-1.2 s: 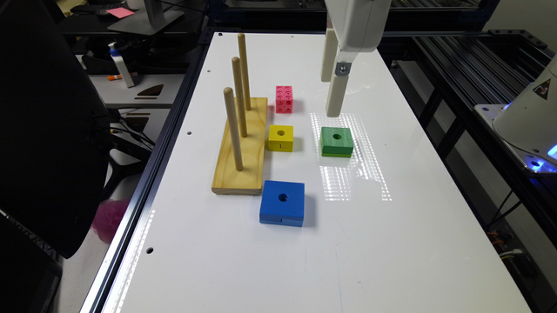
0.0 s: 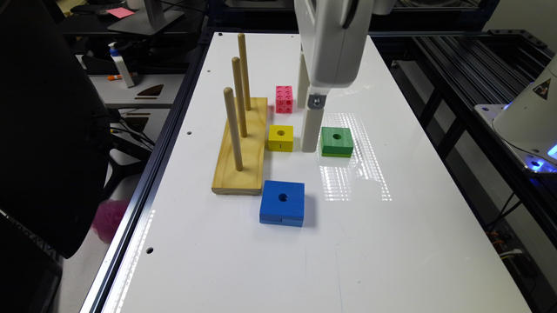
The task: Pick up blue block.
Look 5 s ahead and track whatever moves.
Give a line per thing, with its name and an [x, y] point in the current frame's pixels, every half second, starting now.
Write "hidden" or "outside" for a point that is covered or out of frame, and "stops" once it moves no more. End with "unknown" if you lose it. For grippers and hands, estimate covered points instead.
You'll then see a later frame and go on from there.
blue block: [282, 203] [282, 203] [282, 203] [282, 203] [282, 203] [282, 203] [282, 203] [282, 203] [283, 203] [283, 200] [284, 183]
gripper: [304, 116] [306, 123] [301, 143] [296, 166] [286, 171] [282, 180] [280, 191] [280, 200] [277, 201] [277, 201] [277, 181]

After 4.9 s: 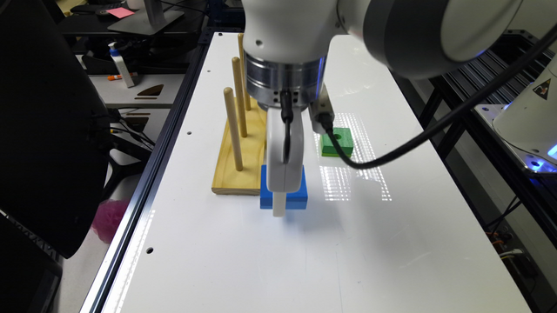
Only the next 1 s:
blue block: [284, 187] [285, 166] [291, 143]
gripper: [277, 185] [278, 163] [284, 140]

